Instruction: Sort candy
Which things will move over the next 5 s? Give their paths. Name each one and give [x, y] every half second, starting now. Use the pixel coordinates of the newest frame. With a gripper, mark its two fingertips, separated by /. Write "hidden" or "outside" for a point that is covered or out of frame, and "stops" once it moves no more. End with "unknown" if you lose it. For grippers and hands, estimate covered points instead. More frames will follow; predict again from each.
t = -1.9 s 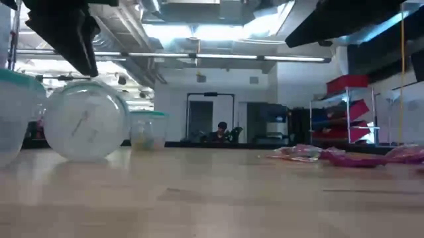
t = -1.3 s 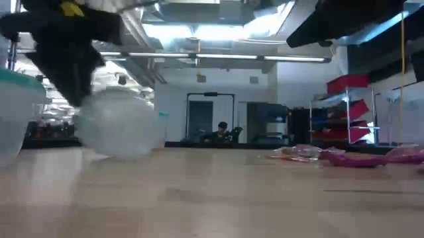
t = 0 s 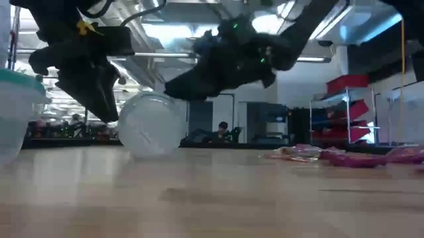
clear plastic container: [152, 125] [154, 124] [169, 120] [190, 115] [203, 120] [208, 124] [211, 124] [215, 125] [218, 125] stops
green-rimmed clear lid: [152, 122] [155, 121] [168, 107] [189, 87] [203, 84] [208, 88] [210, 88] [214, 89] [217, 89] stops
robot's left gripper: [116, 120]/[110, 122] [127, 120]/[123, 121] [138, 99]/[139, 98] [159, 38]/[163, 33] [161, 26]/[165, 17] [199, 12]/outside [218, 78]/[218, 72] [219, 123]/[222, 122] [222, 128]/[226, 127] [223, 125]/[227, 123] [223, 123]/[229, 120]
robot's right gripper: [164, 83]/[161, 92] [157, 100]/[154, 106] [167, 86]/[166, 87] [190, 88]/[188, 85] [209, 97]/[204, 86] [310, 39]/[269, 44] [269, 107]/[258, 121] [266, 93]/[251, 114] [326, 23]/[278, 68] outside/[258, 29] [258, 44]/[246, 65]

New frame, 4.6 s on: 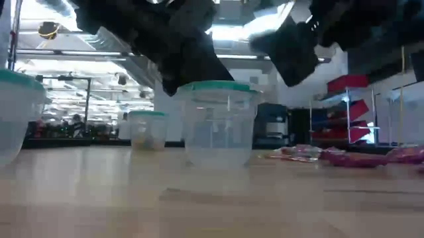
robot's left gripper: [223, 125]/[228, 123] [224, 122]/[230, 119] [225, 121]/[230, 118] [223, 116]/[228, 112] [223, 115]/[229, 111] [222, 114]/[227, 110] [221, 114]/[227, 109] [219, 119]/[225, 115] [219, 119]/[225, 116] [219, 117]/[226, 113] [220, 117]/[226, 112]
robot's right gripper: outside/[251, 43] [262, 38]/[247, 63] [248, 85]/[250, 91] [291, 95]/[291, 93] [259, 141]/[249, 143] [264, 119]/[260, 115] [249, 105]/[246, 113] [212, 95]/[218, 109] [227, 113]/[223, 117] [268, 114]/[271, 108] [283, 129]/[278, 131]

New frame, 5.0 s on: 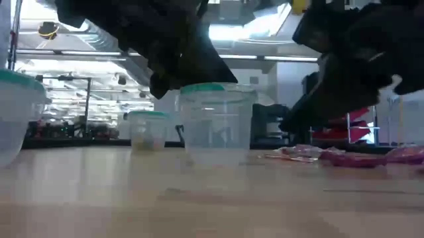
clear plastic container: [217, 125] [217, 125] [219, 125] [235, 120] [260, 99] [255, 71] [255, 105] [229, 118] [219, 118] [210, 117] [204, 115]
green-rimmed clear lid: [217, 91] [217, 90] [218, 90] [229, 86] [239, 74] [233, 44] [232, 78] [187, 113] [186, 116] [187, 116] [185, 110]
robot's left gripper: [220, 117]/[226, 112] [221, 115]/[228, 111] [221, 115]/[228, 110] [236, 85]/[243, 78] [236, 76]/[242, 71] [245, 21]/[251, 11] [239, 34]/[244, 26] [234, 40]/[239, 33] [170, 73]/[171, 68] [173, 103]/[176, 99] [183, 100]/[187, 97]
robot's right gripper: [285, 129]/[281, 130] [234, 89]/[233, 99] [222, 88]/[225, 99] [252, 95]/[252, 96] [274, 80]/[274, 80] [277, 21]/[277, 21] [277, 64]/[277, 64] [296, 54]/[271, 83] outside/[248, 40] [246, 65]/[232, 75] [241, 108]/[229, 107]

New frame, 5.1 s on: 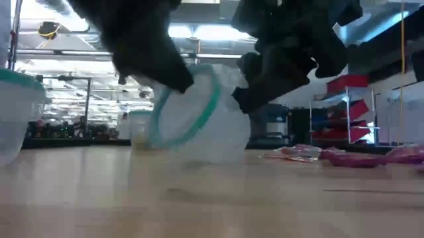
clear plastic container: [203, 115] [176, 122] [166, 123] [173, 124] [182, 126] [191, 124] [204, 123] [210, 123] [217, 124] stops
green-rimmed clear lid: [184, 108] [176, 85] [166, 85] [174, 88] [183, 91] [191, 90] [202, 88] [209, 87] [217, 87] stops
robot's left gripper: [193, 91]/[198, 87] [203, 81]/[209, 78] [151, 78]/[154, 78] [164, 73]/[167, 68] [182, 75]/[185, 74] [189, 103]/[193, 101] [190, 122]/[195, 121] [196, 114]/[202, 112] [212, 97]/[219, 93] [214, 101]/[221, 98] [208, 115]/[215, 112]
robot's right gripper: [241, 119]/[230, 117] [243, 127]/[234, 125] [201, 84]/[190, 102] [212, 108]/[219, 108] [236, 126]/[237, 127] [208, 122]/[208, 134] [212, 87]/[206, 107] [230, 104]/[226, 117] [272, 111]/[273, 116] [228, 128]/[232, 139] [207, 110]/[216, 120]

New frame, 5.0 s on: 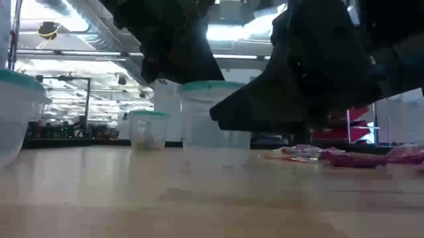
clear plastic container: [217, 125] [217, 125] [223, 122] [225, 122] [226, 123] [218, 123] [206, 125] [195, 126] stops
green-rimmed clear lid: [218, 89] [218, 89] [223, 81] [226, 79] [227, 65] [224, 59] [219, 92] [215, 124] [215, 155] stops
robot's left gripper: [208, 115]/[215, 112] [208, 116]/[214, 113] [219, 82]/[225, 75] [226, 38]/[232, 28] [213, 24]/[219, 13] outside outside outside [136, 38]/[141, 35] [127, 80]/[132, 81] [130, 105]/[135, 107]
robot's right gripper: [207, 110]/[216, 120] [214, 58]/[211, 70] [270, 33]/[248, 26] [232, 73]/[221, 59] [220, 38]/[220, 37] [206, 54]/[206, 53] [193, 88]/[194, 86] [213, 80]/[217, 73] [284, 98]/[275, 94] [358, 135]/[341, 132] [350, 164]/[340, 157]

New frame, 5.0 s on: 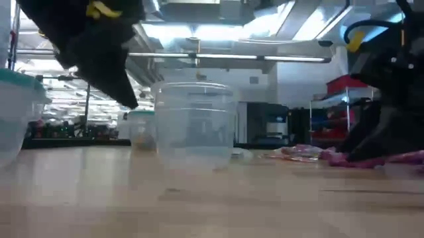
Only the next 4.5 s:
clear plastic container: [195, 126] [195, 126] [203, 126] [217, 126] [226, 126] stops
pink candy packet: [355, 160] [333, 132] [275, 51] [231, 78] [220, 151] stops
pink candy packet: [421, 171] [421, 171] [421, 171] [421, 171] [421, 171] [421, 171] [421, 171] [417, 154] [364, 98] [252, 24]
robot's left gripper: [130, 105]/[135, 107] [131, 111]/[135, 113] [150, 108]/[155, 109] [172, 112]/[177, 112] [172, 116]/[177, 116] stops
robot's right gripper: [350, 164]/[340, 157] [337, 148]/[336, 148] [256, 0]/[256, 1] [215, 32]/[215, 34] [234, 41]/[228, 48] outside/[404, 59] outside outside [365, 57]/[365, 57] [230, 4]/[230, 4]

